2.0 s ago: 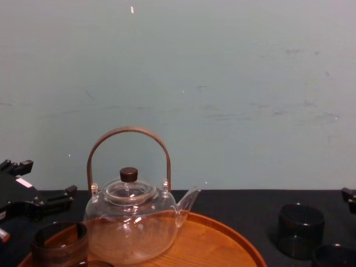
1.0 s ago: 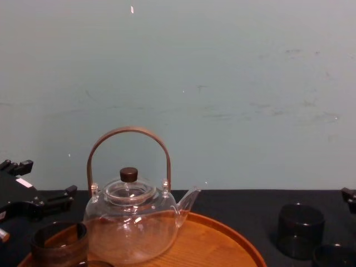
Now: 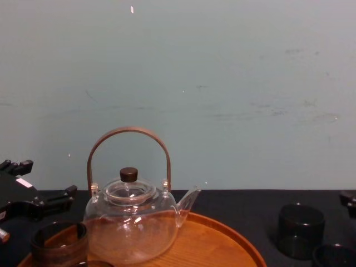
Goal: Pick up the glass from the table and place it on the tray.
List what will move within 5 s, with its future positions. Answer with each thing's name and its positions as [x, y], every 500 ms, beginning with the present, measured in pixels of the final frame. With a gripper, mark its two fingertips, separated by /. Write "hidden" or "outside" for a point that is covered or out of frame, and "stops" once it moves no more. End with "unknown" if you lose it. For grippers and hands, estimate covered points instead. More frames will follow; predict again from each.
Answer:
right gripper: [341, 197]/[355, 177] [334, 228]/[355, 208] [326, 260]/[355, 239] outside outside outside outside [303, 266]/[339, 263] [303, 266]/[340, 262] [303, 266]/[340, 262] [303, 266]/[340, 249]

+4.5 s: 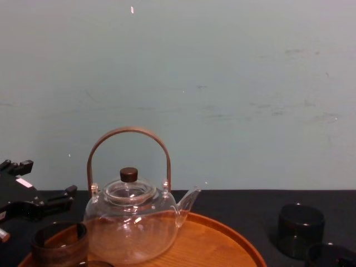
dark smoked glass cup: [332, 258] [330, 258] [329, 258] [329, 258] [329, 258] [328, 258] [328, 258] [328, 258] [322, 250] [276, 239] [213, 248]
right gripper: [303, 266]/[340, 262] [303, 266]/[340, 249] [303, 265]/[340, 242] [303, 266]/[340, 243] [302, 266]/[337, 251] [301, 266]/[335, 255] [301, 266]/[335, 256] [301, 266]/[334, 256] [294, 259]/[327, 239] [248, 243]/[283, 212] [185, 260]/[219, 231]

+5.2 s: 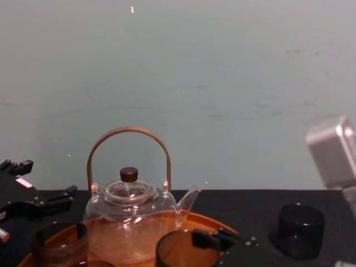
dark smoked glass cup: [187, 251] [172, 260] [171, 265] [172, 266] hidden hidden hidden hidden hidden hidden hidden
right gripper: [160, 266]/[194, 238] [146, 266]/[180, 255] [145, 266]/[179, 266] [143, 266]/[179, 266] [142, 266]/[182, 261] [162, 263]/[201, 234] [229, 243]/[267, 213] [294, 238]/[326, 208] [335, 247]/[355, 220] [332, 241]/[354, 219] [313, 229]/[350, 213]

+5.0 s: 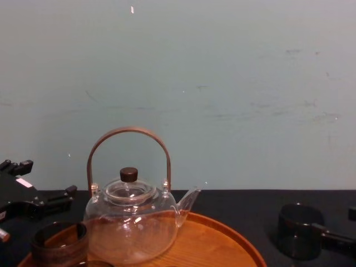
dark smoked glass cup: [300, 231] [300, 231] [300, 231] [298, 231] [298, 231] [299, 231] [299, 230] [297, 227] [282, 212] [247, 207] [219, 217]
right gripper: [313, 229]/[350, 213] [298, 227]/[333, 211] [286, 227]/[319, 212] [282, 228]/[315, 213] [282, 229]/[316, 213] [282, 230]/[316, 215] [283, 230]/[316, 215] [281, 227]/[314, 212] [267, 213]/[299, 196] [230, 209]/[262, 189] [203, 220]/[235, 200]

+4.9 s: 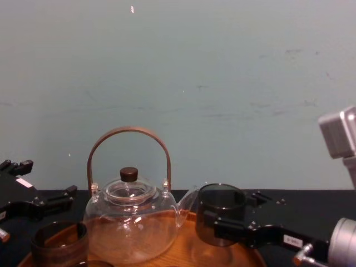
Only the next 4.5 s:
dark smoked glass cup: [221, 215] [212, 227] [208, 235] [205, 240] stops
right gripper: [205, 217]/[236, 197] [197, 231]/[228, 209] [192, 240]/[223, 216] [191, 243]/[223, 217] [212, 232]/[246, 207] [249, 213]/[283, 190] [285, 193]/[320, 174] [332, 203]/[355, 183] stops

